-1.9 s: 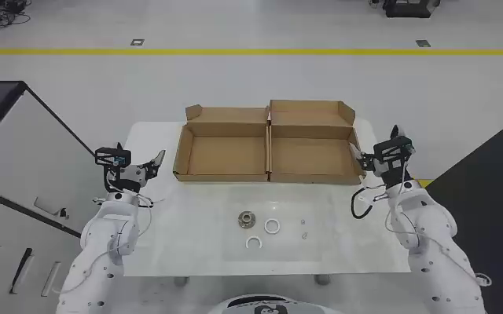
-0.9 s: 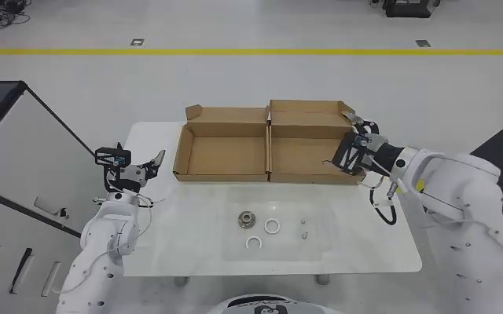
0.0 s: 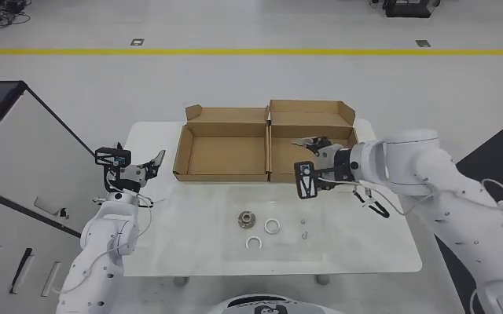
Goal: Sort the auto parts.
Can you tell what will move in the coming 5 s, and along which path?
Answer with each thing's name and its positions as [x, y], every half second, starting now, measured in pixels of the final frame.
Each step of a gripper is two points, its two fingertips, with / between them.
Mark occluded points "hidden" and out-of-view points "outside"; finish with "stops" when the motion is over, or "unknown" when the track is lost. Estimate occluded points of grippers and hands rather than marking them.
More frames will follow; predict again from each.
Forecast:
robot's right gripper: [305, 190]/[298, 134] [306, 203]/[296, 147] [311, 221]/[297, 168] [312, 227]/[301, 178] [307, 233]/[299, 186] [307, 238]/[300, 197] [307, 235]/[303, 211] [307, 239]/[303, 216] [307, 241]/[303, 219] stops

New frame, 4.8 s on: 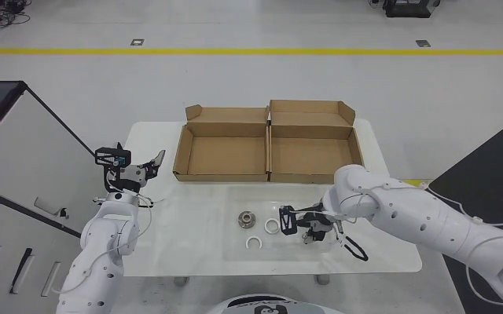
small silver bolt: [305, 235] [305, 235] [305, 236] [304, 235] [301, 225] [295, 210] [289, 196] [279, 181] [269, 167] [275, 154] [336, 146]
robot's right gripper: [307, 242]/[304, 221] [306, 241]/[303, 221] [307, 238]/[305, 224] [305, 231]/[305, 231] [301, 218]/[301, 217] [299, 204]/[299, 204] [297, 183]/[297, 183] [280, 173]/[280, 172] [270, 155]/[270, 154] [281, 145]/[281, 144] [339, 137]/[338, 136]

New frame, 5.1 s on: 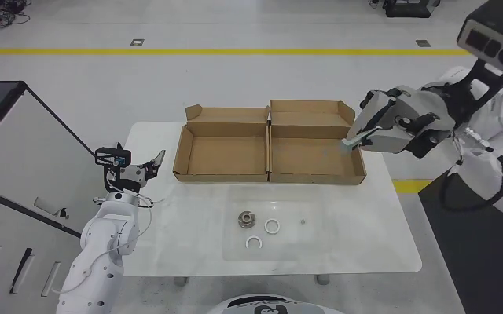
small silver bolt: [348, 144] [348, 144] [375, 160] [401, 175] [371, 179] [320, 175] [348, 176] [356, 176] [369, 181] [382, 187] [377, 175]
robot's right gripper: [348, 133]/[347, 132] [348, 133]/[347, 132] [348, 133]/[347, 132] [363, 149]/[362, 148] [362, 164]/[360, 163] [302, 161]/[301, 161] [366, 167]/[364, 166] [307, 159]/[306, 159] [300, 166]/[299, 165] [362, 176]/[360, 176] [364, 176]/[363, 175]

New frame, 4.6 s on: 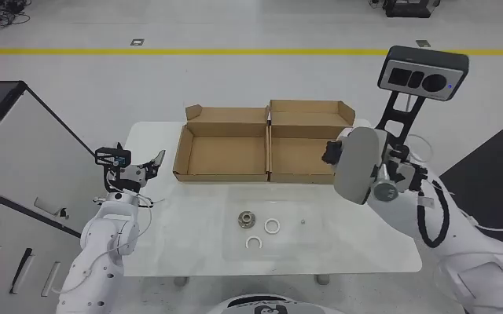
small silver bolt: [384, 188] [375, 172] [366, 156] [355, 141] [336, 125] [317, 110] [307, 106] [313, 117] [319, 129] [323, 139] [324, 148]
robot's right gripper: [365, 176]/[363, 175] [364, 176]/[363, 175] [364, 176]/[363, 175] [347, 126]/[346, 126] [352, 92]/[351, 92] [327, 82]/[327, 82] [312, 111]/[312, 111] [329, 126]/[329, 125] [320, 130]/[320, 130] [330, 133]/[331, 133] [331, 144]/[331, 144]

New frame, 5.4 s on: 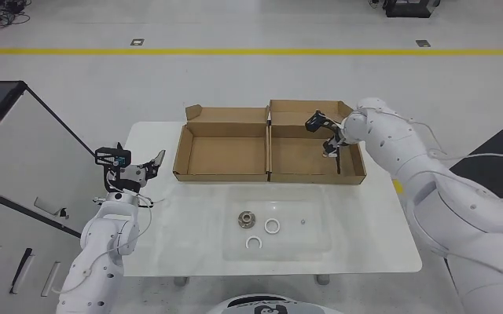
robot's right gripper: [327, 151]/[328, 151] [327, 156]/[327, 156] [320, 163]/[338, 144] [318, 148]/[337, 119] [309, 159]/[323, 122] [309, 184]/[319, 138] [311, 207]/[312, 156] [310, 215]/[305, 165] [305, 228]/[299, 178] [306, 239]/[303, 189] [302, 239]/[303, 202]

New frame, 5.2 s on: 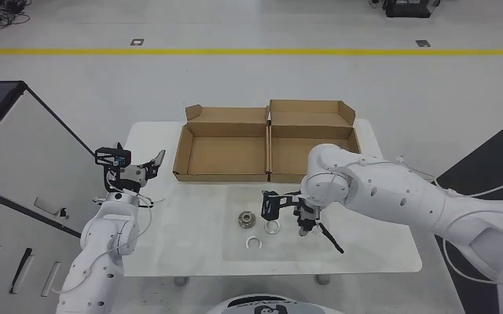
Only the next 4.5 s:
small silver nut: hidden hidden hidden hidden [303, 223] [300, 220] [299, 210] [301, 195] [296, 184] [274, 179]
robot's right gripper: [303, 234]/[304, 211] [306, 232]/[308, 212] [304, 228]/[306, 210] [304, 227]/[305, 212] [303, 224]/[304, 214] [302, 215]/[302, 215] [296, 212]/[296, 211] [302, 185]/[302, 185] [297, 178]/[297, 178] [275, 170]/[275, 170]

